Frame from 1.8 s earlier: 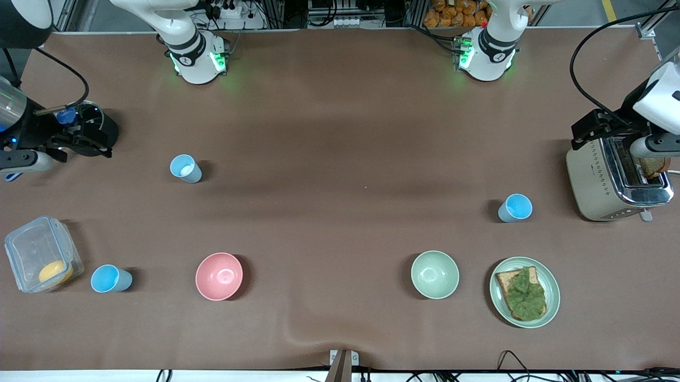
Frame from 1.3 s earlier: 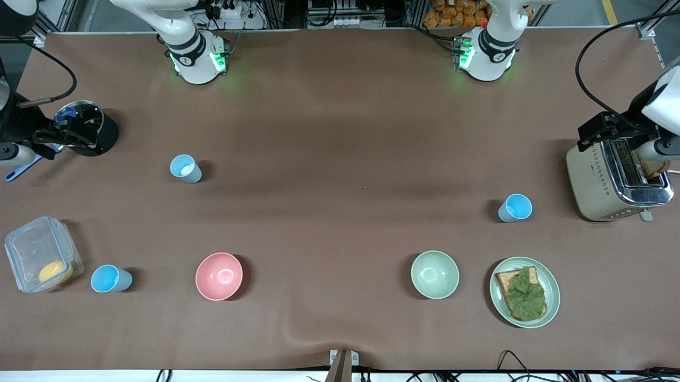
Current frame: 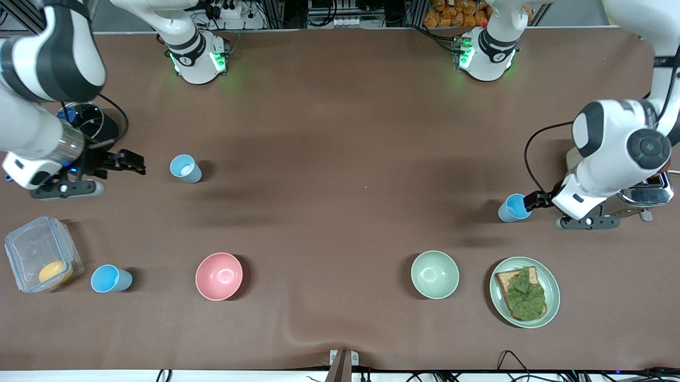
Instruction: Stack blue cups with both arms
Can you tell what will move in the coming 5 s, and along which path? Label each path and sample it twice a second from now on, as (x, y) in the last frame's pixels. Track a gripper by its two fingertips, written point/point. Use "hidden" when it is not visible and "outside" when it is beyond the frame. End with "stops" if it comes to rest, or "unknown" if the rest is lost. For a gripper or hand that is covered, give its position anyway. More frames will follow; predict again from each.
pale blue cup: (186, 169) (186, 169) (186, 169) (186, 169) (186, 169) (186, 169) (190, 170) (209, 175) (266, 172) (324, 171) (340, 174)
bright blue cup: (515, 208) (515, 208) (515, 208) (514, 207) (517, 210) (516, 216) (515, 220) (514, 222) (512, 223) (501, 221) (486, 218)
robot's left gripper: (529, 210)/(562, 209) (520, 212)/(550, 211) (516, 210)/(543, 209) (521, 208)/(529, 208) (527, 211)/(528, 211) (527, 219)/(528, 219) (528, 222)/(529, 222) (525, 225)/(526, 225) (523, 226)/(525, 226) (516, 223)/(517, 223) (499, 220)/(500, 220)
robot's right gripper: (108, 175)/(143, 171) (141, 177)/(171, 174) (140, 176)/(169, 171) (146, 176)/(172, 172) (149, 174)/(175, 169) (153, 172)/(177, 167) (175, 173)/(180, 172) (191, 177)/(192, 177) (255, 172)/(256, 172) (327, 168)/(328, 168) (326, 176)/(333, 177)

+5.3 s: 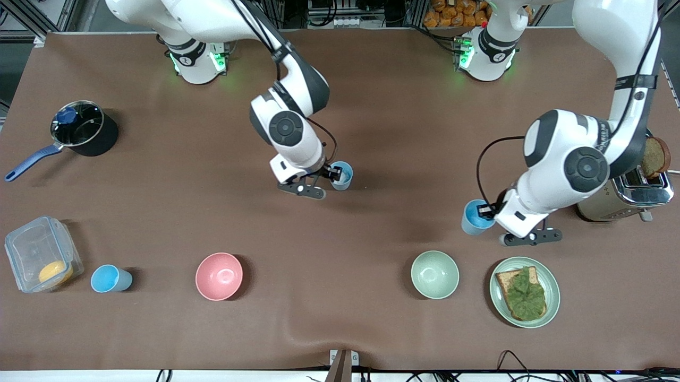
bright blue cup: (477, 216) (430, 197) (384, 176) (355, 165) (336, 161) (338, 166) (339, 170) stops
robot's left gripper: (488, 217)/(489, 217) (441, 197)/(442, 196) (394, 172)/(395, 171) (358, 160)/(359, 159) (345, 158)/(346, 157) (348, 163)/(349, 163) (349, 168)/(351, 167) (352, 188)/(375, 179) (434, 194)/(468, 182) (500, 194)/(540, 186) (553, 170)/(600, 170)
robot's right gripper: (314, 174)/(332, 178) (255, 177)/(287, 183) (166, 162)/(202, 164) (89, 142)/(128, 141) (81, 139)/(121, 138) (76, 144)/(117, 143) (74, 144)/(116, 143) (87, 151)/(127, 150) stops

